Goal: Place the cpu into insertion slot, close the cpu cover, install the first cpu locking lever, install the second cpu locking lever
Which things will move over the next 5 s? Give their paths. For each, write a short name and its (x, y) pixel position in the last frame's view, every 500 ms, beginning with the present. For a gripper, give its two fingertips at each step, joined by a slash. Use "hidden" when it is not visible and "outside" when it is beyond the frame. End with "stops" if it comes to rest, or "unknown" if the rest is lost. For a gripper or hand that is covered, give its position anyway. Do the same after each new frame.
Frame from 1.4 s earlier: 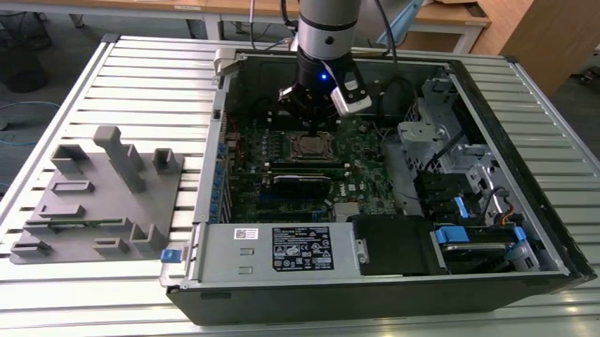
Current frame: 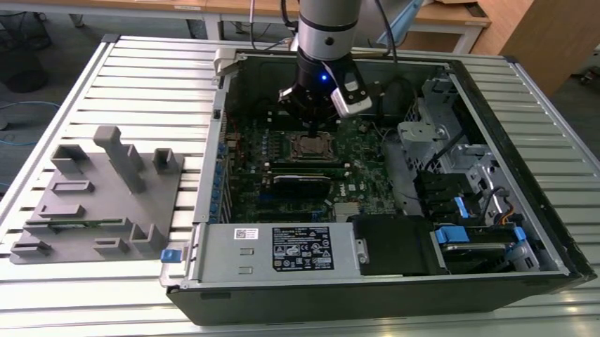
gripper: (313, 142)/(313, 142) (313, 142)/(313, 142) (314, 143)/(313, 143) (314, 144)/(314, 144) (314, 146)/(314, 146) (314, 149)/(314, 149) (315, 152)/(315, 152) stops

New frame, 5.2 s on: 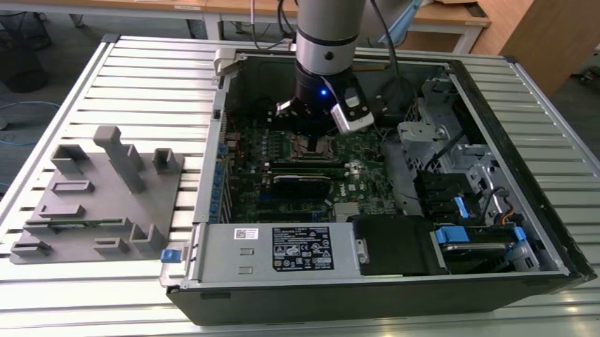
gripper: (313, 155)/(313, 155) (310, 155)/(310, 155) (308, 157)/(308, 157) (308, 158)/(308, 158) (308, 159)/(308, 159) (307, 160)/(307, 160) (307, 160)/(307, 160) (307, 161)/(307, 161) (307, 163)/(307, 163) stops

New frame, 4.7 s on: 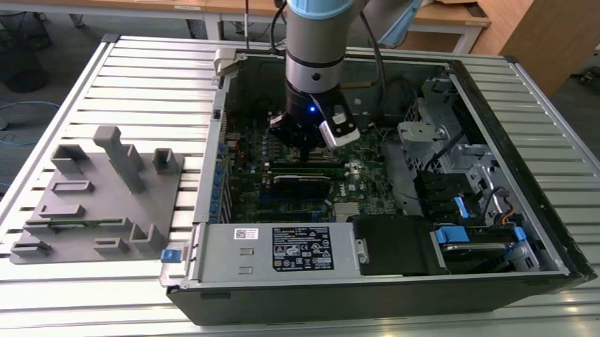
gripper: (305, 165)/(305, 165) (302, 166)/(301, 166) (299, 166)/(299, 166) (297, 166)/(297, 166) (294, 166)/(294, 166) stops

